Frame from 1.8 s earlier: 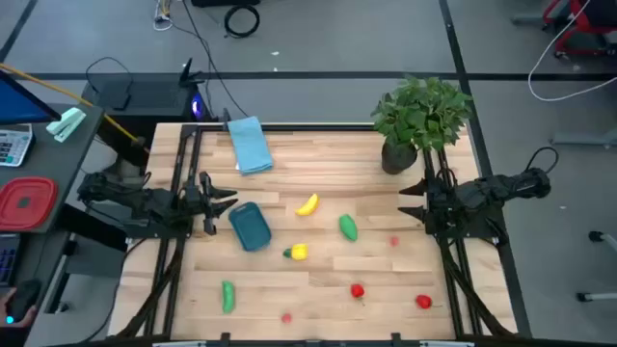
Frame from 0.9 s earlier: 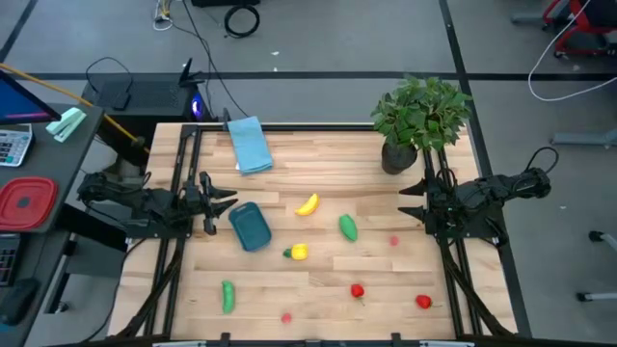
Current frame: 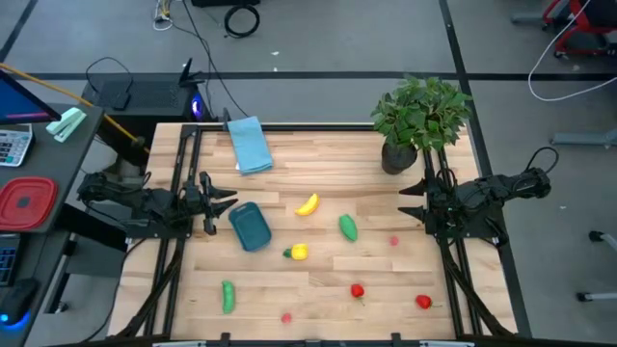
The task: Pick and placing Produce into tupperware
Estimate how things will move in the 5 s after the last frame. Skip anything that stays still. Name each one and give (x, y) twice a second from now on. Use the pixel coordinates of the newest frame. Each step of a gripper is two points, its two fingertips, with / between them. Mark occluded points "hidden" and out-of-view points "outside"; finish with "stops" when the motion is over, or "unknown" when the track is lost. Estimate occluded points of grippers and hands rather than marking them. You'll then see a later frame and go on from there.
robot's left gripper: (237, 193)/(238, 200) (236, 192)/(236, 197) (236, 191)/(236, 196) (233, 190)/(233, 196) (233, 188)/(233, 194) (250, 193)/(251, 201) (246, 212)/(250, 223) (283, 194)/(288, 205) (284, 194)/(287, 206) (300, 194)/(305, 205) (307, 197)/(311, 208)
robot's right gripper: (397, 209)/(398, 193) (397, 209)/(398, 193) (397, 204)/(399, 188) (397, 204)/(399, 188) (400, 194)/(399, 180) (403, 188)/(403, 172) (403, 177)/(407, 162) (391, 186)/(394, 169) (358, 193)/(365, 178) (352, 178)/(362, 165) (354, 172)/(364, 160)

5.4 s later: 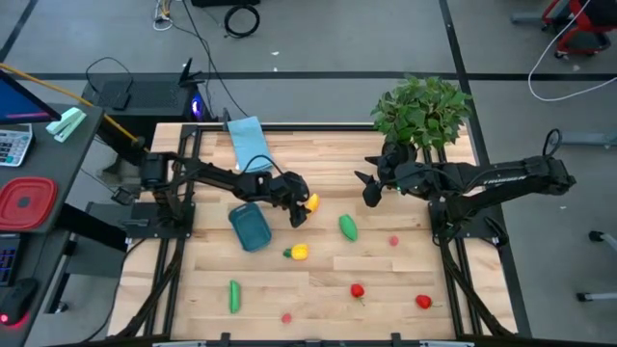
yellow toy banana: (308, 205) (310, 205) (313, 206) (314, 203) (288, 204) (266, 205) hidden hidden hidden hidden (256, 234)
robot's left gripper: (306, 201)/(311, 213) (309, 203)/(314, 215) (311, 205)/(314, 213) (314, 202)/(317, 209) (286, 199)/(289, 207) (257, 214)/(261, 222) (249, 229)/(254, 237) (254, 231)/(259, 240) (254, 230)/(261, 240) (254, 222)/(261, 230) (270, 210)/(274, 220)
robot's right gripper: (354, 172)/(364, 159) (354, 172)/(364, 159) (354, 172)/(364, 159) (354, 172)/(364, 159) (355, 172)/(365, 159) (357, 175)/(367, 163) (359, 178)/(370, 167) (359, 179)/(370, 168) (359, 179)/(370, 168) (359, 179)/(370, 168) (355, 207)/(363, 197)

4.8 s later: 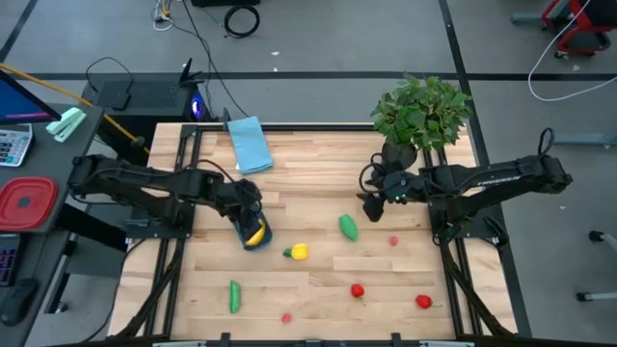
green oval toy gourd: (348, 227) (348, 227) (348, 227) (348, 227) (348, 227) (335, 223) (306, 214) (277, 205) (251, 207) (242, 209) (247, 222)
robot's left gripper: (257, 218)/(262, 226) (281, 199)/(284, 209) (281, 195)/(284, 205) (281, 195)/(284, 205) (282, 195)/(284, 205) (282, 195)/(284, 205) (280, 178)/(282, 189) (255, 128)/(256, 140) (241, 121)/(244, 133) (240, 127)/(243, 139) (242, 127)/(244, 139)
robot's right gripper: (356, 197)/(364, 185) (353, 222)/(361, 213) (348, 228)/(357, 220) (343, 231)/(354, 222) (340, 235)/(351, 226) (338, 234)/(346, 227) (315, 224)/(321, 215) (272, 204)/(277, 191) (244, 216)/(247, 203) (243, 217)/(245, 204) (248, 231)/(246, 217)

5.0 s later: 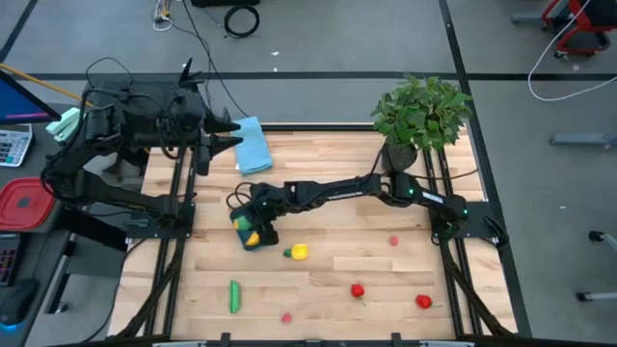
robot's left gripper: (242, 127)/(244, 139) (242, 127)/(244, 139) (242, 128)/(245, 139) (236, 181)/(242, 188) (237, 268)/(245, 271) (234, 296)/(243, 297) (233, 301)/(243, 302) (220, 297)/(230, 298) (225, 296)/(236, 297) (231, 295)/(241, 296) (236, 298)/(246, 300)
robot's right gripper: (248, 231)/(246, 217) (250, 228)/(247, 213) (249, 229)/(246, 211) (295, 237)/(293, 220) (325, 217)/(325, 201) (343, 180)/(352, 166) (354, 170)/(365, 157) (350, 167)/(361, 154) stops

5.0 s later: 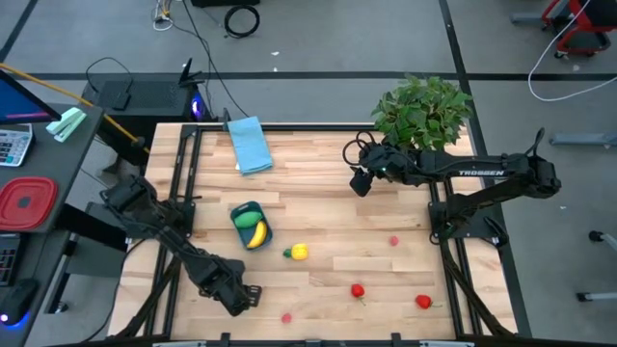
green toy cucumber: hidden (249, 286) (234, 239) (240, 233) (246, 228) (250, 227) (251, 231) stops
robot's left gripper: (236, 298)/(246, 300) (246, 285)/(254, 288) (232, 236)/(240, 241) (244, 210)/(251, 216) (249, 218)/(255, 224) (250, 221)/(257, 230) (264, 209)/(271, 217) (288, 190)/(290, 201) (295, 214)/(296, 225) (301, 228)/(302, 239) (311, 230)/(312, 241)
robot's right gripper: (350, 167)/(361, 154) (350, 167)/(361, 154) (350, 167)/(360, 154) (349, 166)/(360, 154) (350, 166)/(360, 154) (350, 167)/(360, 154) (349, 168)/(359, 155) (347, 221)/(347, 206) (345, 234)/(345, 217) (362, 235)/(367, 222) (395, 244)/(404, 233)

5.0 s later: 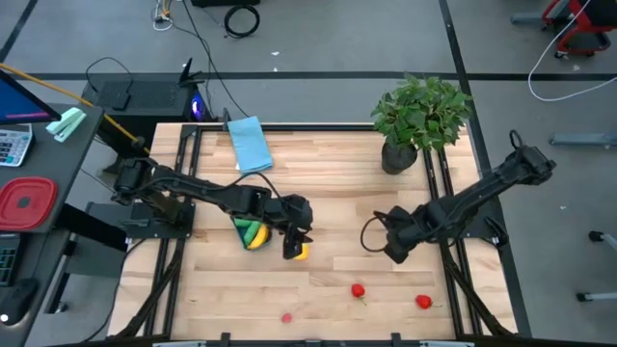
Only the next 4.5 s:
small pink toy berry: hidden hidden hidden hidden hidden hidden hidden (283, 228) (268, 235) (262, 235)
robot's left gripper: (311, 230)/(312, 241) (311, 230)/(313, 240) (311, 230)/(313, 240) (311, 230)/(313, 240) (312, 230)/(313, 240) (316, 228)/(317, 238) (299, 201)/(300, 209) (278, 140)/(280, 148) (270, 129)/(274, 136) (277, 132)/(281, 140)
robot's right gripper: (395, 244)/(404, 233) (390, 249)/(399, 240) (388, 246)/(398, 237) (390, 243)/(400, 235) (388, 247)/(398, 238) (390, 246)/(396, 240) (345, 247)/(346, 243) (281, 232)/(282, 226) (257, 242)/(258, 237) (264, 237)/(266, 231)

